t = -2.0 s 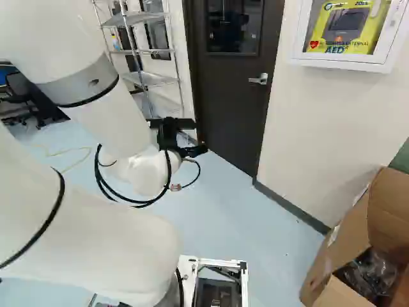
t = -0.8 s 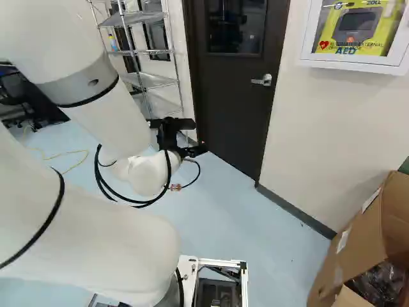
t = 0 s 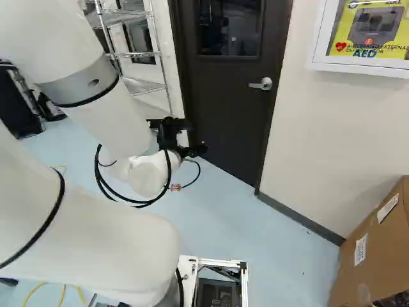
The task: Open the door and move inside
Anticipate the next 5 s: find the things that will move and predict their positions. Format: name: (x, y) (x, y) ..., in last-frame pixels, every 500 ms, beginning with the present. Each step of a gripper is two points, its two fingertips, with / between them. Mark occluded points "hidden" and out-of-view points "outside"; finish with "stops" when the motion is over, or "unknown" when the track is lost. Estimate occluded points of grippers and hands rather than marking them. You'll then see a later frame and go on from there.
dark door with window and silver lever handle: (229, 81) (210, 84) (191, 86) (170, 90) (152, 92) (137, 95) stops
black two-finger gripper: (195, 124)/(207, 148) (195, 124)/(207, 148) (195, 124)/(207, 148) (195, 124)/(207, 148) (195, 124)/(207, 148) (195, 124)/(207, 148) (195, 124)/(207, 148) (195, 124)/(207, 148) (195, 118)/(207, 142) (195, 111)/(207, 135) (195, 104)/(208, 127)

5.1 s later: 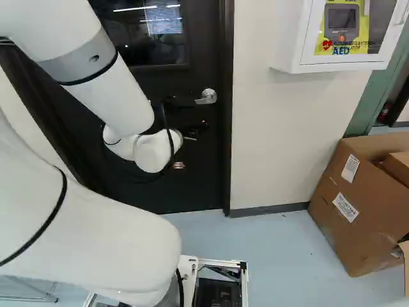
black two-finger gripper: (195, 102)/(208, 126) (195, 93)/(208, 117) (195, 83)/(208, 107) (195, 76)/(208, 100) (194, 70)/(207, 95) (195, 66)/(207, 92) (196, 73)/(208, 98) (197, 80)/(209, 105) (198, 87)/(210, 111) (199, 92)/(209, 115) (199, 94)/(209, 116)

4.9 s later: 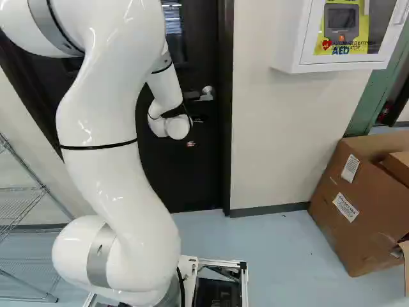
black two-finger gripper: (199, 95)/(209, 116) (199, 94)/(208, 114) (199, 92)/(207, 111) (199, 91)/(206, 109) (199, 90)/(206, 108) (199, 90)/(206, 108) (199, 91)/(206, 109) (199, 93)/(206, 111) (199, 95)/(207, 114) (197, 97)/(206, 118) (195, 99)/(204, 121)

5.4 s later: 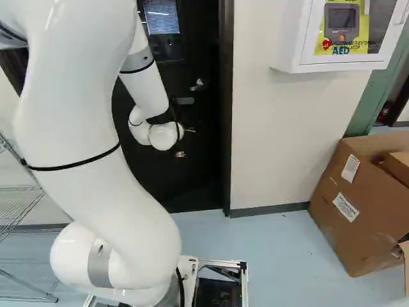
dark door with window and silver lever handle: (130, 92) (130, 92) (130, 92) (131, 92) (130, 93) (125, 95) (120, 98) (115, 101) (110, 105) (112, 108) (114, 112)

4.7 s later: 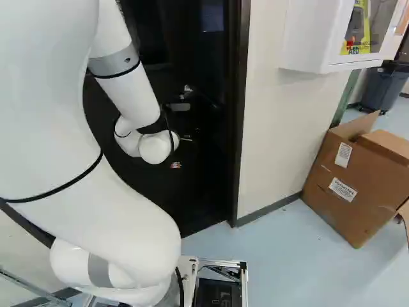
dark door with window and silver lever handle: (113, 109) (114, 113) (112, 116) (112, 116) (112, 116) (112, 116) (112, 116) (111, 116) (109, 115) (106, 114) (103, 114)
black two-finger gripper: (190, 107)/(201, 131) (190, 107)/(201, 131) (190, 107)/(201, 131) (190, 106)/(200, 130) (190, 105)/(200, 129) (189, 103)/(199, 127) (187, 101)/(196, 124) (183, 100)/(193, 122) (178, 99)/(187, 121) (172, 98)/(182, 119) (165, 97)/(175, 118)

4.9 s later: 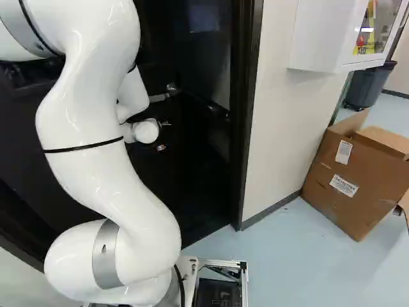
dark door with window and silver lever handle: (104, 114) (100, 114) (96, 114) (92, 114) (88, 115) (83, 116) (79, 116) (76, 117) (75, 117) (72, 118) (70, 119)
black two-finger gripper: (166, 97)/(176, 118) (158, 97)/(168, 118) (150, 97)/(161, 117) (142, 97)/(153, 117) (134, 98)/(145, 117) (125, 99)/(136, 118) (118, 100)/(130, 118) (115, 100)/(128, 118) (112, 100)/(125, 118) (107, 101)/(119, 119) (104, 102)/(116, 119)

